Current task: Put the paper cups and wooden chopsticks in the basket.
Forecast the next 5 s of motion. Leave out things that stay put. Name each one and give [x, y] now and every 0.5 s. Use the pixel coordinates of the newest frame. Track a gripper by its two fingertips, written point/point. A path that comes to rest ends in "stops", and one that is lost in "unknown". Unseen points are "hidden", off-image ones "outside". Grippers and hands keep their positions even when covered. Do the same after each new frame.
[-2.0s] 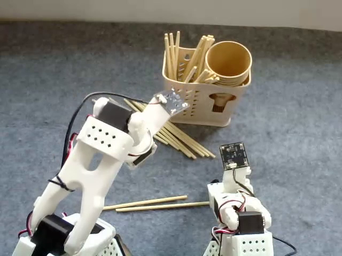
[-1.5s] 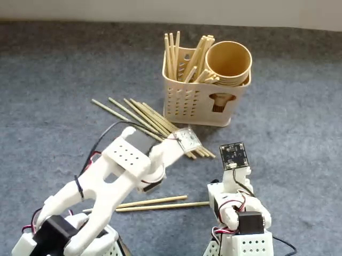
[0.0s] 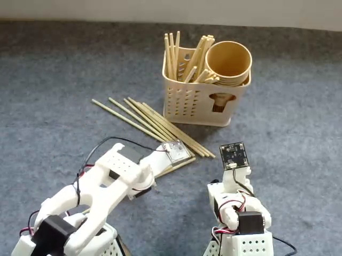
wooden chopstick: [129, 187] [121, 183] [121, 179] [123, 173] [127, 161] [124, 155] [124, 132] [127, 98] [149, 58] [178, 27] [186, 42]
wooden chopstick: [150, 179] [145, 171] [145, 167] [145, 161] [149, 148] [148, 162] stops
left gripper: [129, 182]/[134, 189] [126, 178]/[130, 182] [127, 173]/[131, 177] [129, 167]/[133, 171] [130, 155]/[134, 159] [126, 148]/[131, 152] [127, 125]/[133, 129] [130, 86]/[138, 89] [149, 48]/[157, 50] [175, 24]/[183, 26] [184, 38]/[191, 42]

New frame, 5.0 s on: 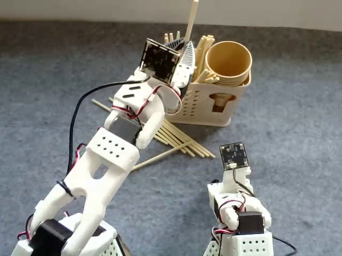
wooden chopstick: [186, 42] [187, 68] [188, 84] stops
wooden chopstick: [148, 162] [148, 162] [148, 162] [148, 162] [148, 162] [148, 162] [148, 162] [148, 162] [148, 162] [148, 162] [145, 151]
left gripper: [184, 38]/[191, 42] [161, 58]/[171, 61] [143, 79]/[155, 83] [132, 102]/[145, 107] [128, 119]/[140, 126] [127, 135]/[138, 144] [127, 153]/[137, 163] [129, 166]/[137, 177] [133, 166]/[140, 176] [139, 163]/[142, 168] [136, 152]/[141, 157]

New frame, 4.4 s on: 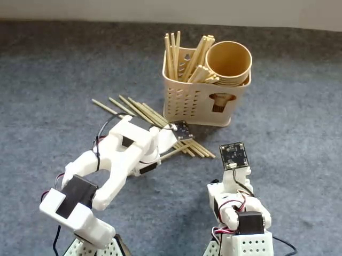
wooden chopstick: [149, 164] [146, 153] [142, 143] [138, 124] [134, 94] [130, 64] [154, 45] [184, 40] [189, 50] [180, 65] [175, 74]
left gripper: [139, 165]/[143, 170] [137, 154]/[141, 159] [135, 144]/[140, 148] [134, 126]/[139, 129] [134, 97]/[141, 98] [134, 68]/[142, 67] [155, 49]/[164, 50] [181, 45]/[189, 47] [184, 51]/[192, 55] [172, 61]/[183, 64] [149, 69]/[161, 72]

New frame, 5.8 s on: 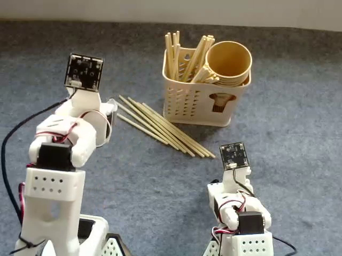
wooden chopstick: [130, 122] [130, 122] [130, 122] [130, 122] [126, 126] [117, 137] [112, 143] [110, 139] [105, 92] [117, 38] [161, 17]
left gripper: [95, 97]/[111, 99] [96, 104]/[111, 104] [96, 112]/[111, 108] [102, 121]/[113, 111] [106, 121]/[114, 114] [106, 122]/[112, 120] [102, 128]/[108, 126] [100, 124]/[106, 121] [95, 80]/[102, 77] [103, 22]/[110, 21] [153, 5]/[160, 5]

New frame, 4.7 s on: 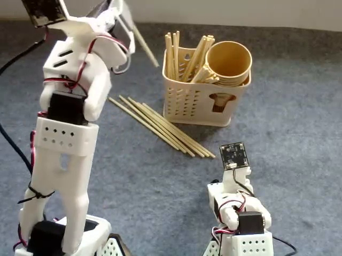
wooden chopstick: [128, 21] [183, 13] [186, 24] [190, 42] [193, 59] [193, 73] [193, 82] stops
left gripper: [111, 0]/[118, 0] [180, 9]/[189, 9] [186, 14]/[193, 15] [192, 26]/[200, 29] [198, 39]/[206, 42] [191, 34]/[201, 39] [181, 27]/[191, 33] [152, 35]/[163, 39] [83, 66]/[95, 67] [80, 101]/[93, 101] [71, 121]/[94, 118]

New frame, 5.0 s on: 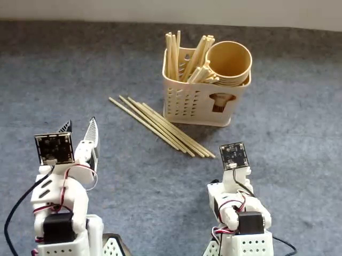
left gripper: [71, 121]/[94, 118] [70, 132]/[92, 130] [69, 143]/[91, 141] [68, 153]/[90, 151] stops
right gripper: [216, 180]/[227, 179] [216, 179]/[226, 177] [216, 178]/[225, 175] [218, 174]/[227, 170] [212, 158]/[221, 153] [177, 147]/[186, 141] [164, 143]/[173, 136] [159, 140]/[167, 134] [153, 137]/[161, 131] [150, 139]/[158, 133] [150, 142]/[156, 137]

